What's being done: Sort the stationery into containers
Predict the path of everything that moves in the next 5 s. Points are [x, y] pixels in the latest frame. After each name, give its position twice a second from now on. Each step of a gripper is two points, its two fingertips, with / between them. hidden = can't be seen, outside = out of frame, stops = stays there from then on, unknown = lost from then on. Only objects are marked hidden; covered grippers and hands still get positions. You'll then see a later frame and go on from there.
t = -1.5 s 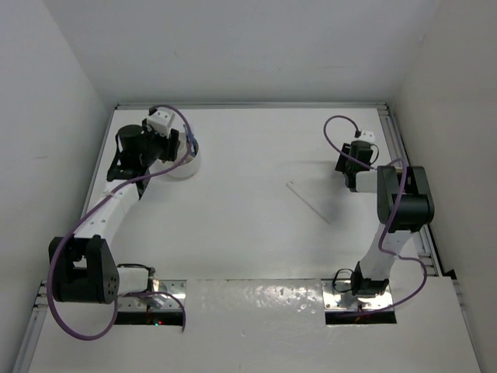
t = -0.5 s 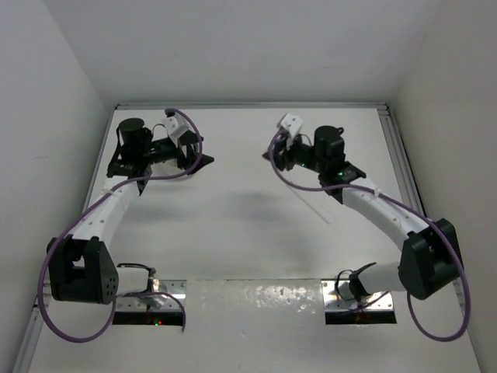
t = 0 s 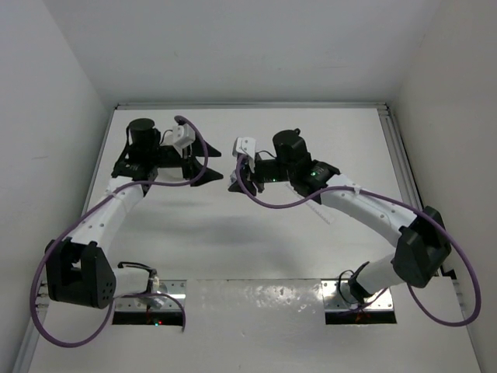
small blue-capped bottle: [236, 174] [235, 173] [234, 173] [234, 170] [235, 169] [235, 168] [228, 162] [202, 147] [177, 131] [174, 137] [175, 145]
robot's left gripper: [222, 156]/[224, 176] [234, 163]/[234, 176] [235, 162]/[235, 178] [238, 169]/[238, 174] [238, 166]/[238, 171] [237, 165]/[237, 170] [229, 159]/[230, 164] [190, 123]/[194, 126] [170, 117]/[175, 119] [170, 129]/[174, 131] [160, 130]/[181, 137]
robot's right gripper: [229, 187]/[231, 177] [227, 189]/[228, 180] [226, 190]/[228, 181] [227, 188]/[229, 179] [227, 185]/[229, 176] [225, 184]/[229, 172] [225, 186]/[235, 158] [246, 172]/[263, 146] [249, 165]/[267, 143] [253, 159]/[272, 139] [254, 160]/[274, 139]

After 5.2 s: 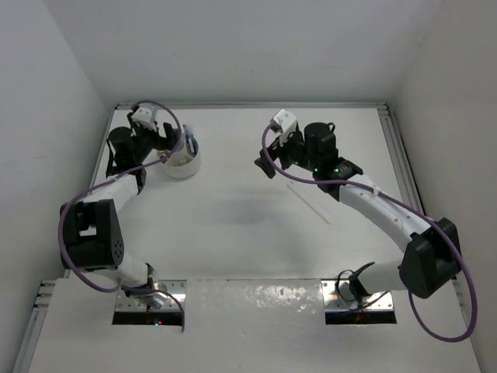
small blue-capped bottle: [175, 147] [175, 147] [175, 147] [175, 149] [176, 154] [176, 159] stops
round white organizer: [179, 156] [179, 156] [179, 156] [180, 158] [180, 163] stops
robot's left gripper: [157, 122]/[180, 129] [142, 115]/[150, 116] [153, 137]/[158, 138] [158, 140]/[161, 141] [159, 148]/[161, 149] [160, 157]/[163, 157] [166, 143]/[169, 144] [169, 140]/[173, 141] [162, 146]/[166, 147] [159, 150]/[163, 152] [154, 162]/[159, 163]
robot's right gripper: [255, 160]/[275, 139] [261, 168]/[281, 147] [261, 171]/[282, 150] [262, 173]/[283, 153] [263, 172]/[285, 151] [266, 173]/[287, 153] stops

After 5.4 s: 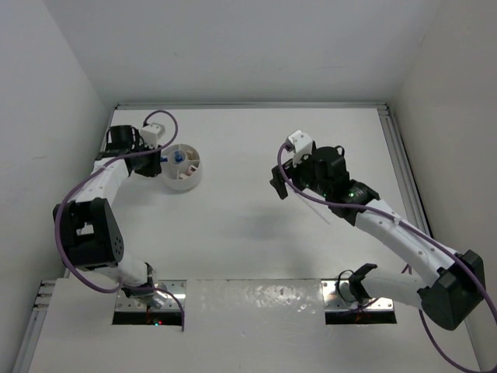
robot's left gripper: [156, 169]/[161, 170] [158, 172]/[163, 173] [162, 164]/[171, 166] [157, 138]/[168, 141] [156, 135]/[168, 137] stops
robot's right gripper: [271, 181]/[294, 163] [278, 185]/[302, 170] [302, 191]/[324, 179] [312, 211]/[328, 198] [310, 211]/[322, 200] [312, 207]/[317, 204] [311, 206]/[316, 203] [310, 205]/[314, 202] [310, 202]/[311, 202] [326, 202]/[327, 202] [321, 205]/[322, 205]

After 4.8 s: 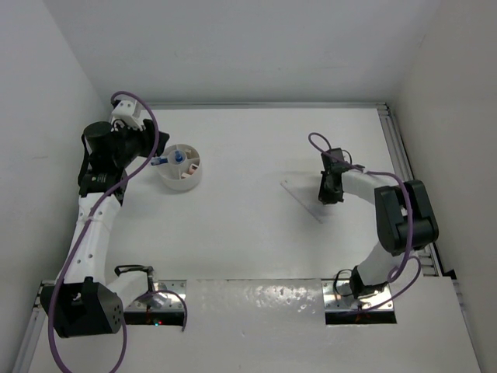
clear plastic ruler: [303, 201] [297, 204] [296, 205] [296, 205] [297, 204] [298, 204] [299, 204] [298, 203] [297, 203] [294, 203] [291, 203]
robot's left gripper: [155, 132]/[167, 134] [156, 131]/[168, 133] [158, 130]/[170, 133] [161, 131]/[173, 133] [160, 129]/[173, 132] [158, 128]/[171, 130] [156, 128]/[169, 130] [156, 127]/[170, 129] [165, 128]/[179, 131] [172, 134]/[187, 139] [166, 136]/[183, 141]
robot's right gripper: [325, 202]/[325, 202] [310, 210]/[311, 211] [296, 205]/[319, 205] [297, 221]/[318, 211] [296, 219]/[310, 212] [291, 212]/[302, 206] [293, 206]/[300, 203] [290, 199]/[309, 197] [294, 209]/[314, 209] [287, 209]/[303, 209] [289, 205]/[300, 206]

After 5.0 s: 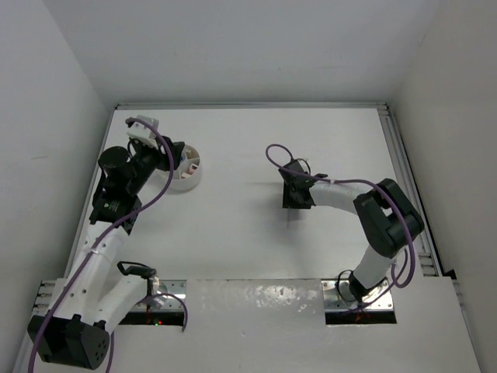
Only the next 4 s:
clear plastic ruler: [291, 203] [291, 203] [293, 204] [297, 209] [300, 211] [298, 211] [295, 209] [260, 210] [191, 214]
robot's left gripper: [166, 136]/[183, 141] [164, 135]/[181, 140] [163, 135]/[181, 140] [163, 135]/[181, 140] [163, 135]/[181, 140] [174, 138]/[193, 147] [230, 170]/[243, 178] [255, 178]/[268, 178] [236, 156]/[251, 164]
robot's right gripper: [289, 205]/[300, 206] [291, 205]/[298, 206] [292, 207]/[299, 207] [297, 212]/[304, 211] [298, 212]/[305, 212] [298, 210]/[304, 210] [291, 204]/[298, 203] [291, 198]/[291, 198] [284, 194]/[287, 194]

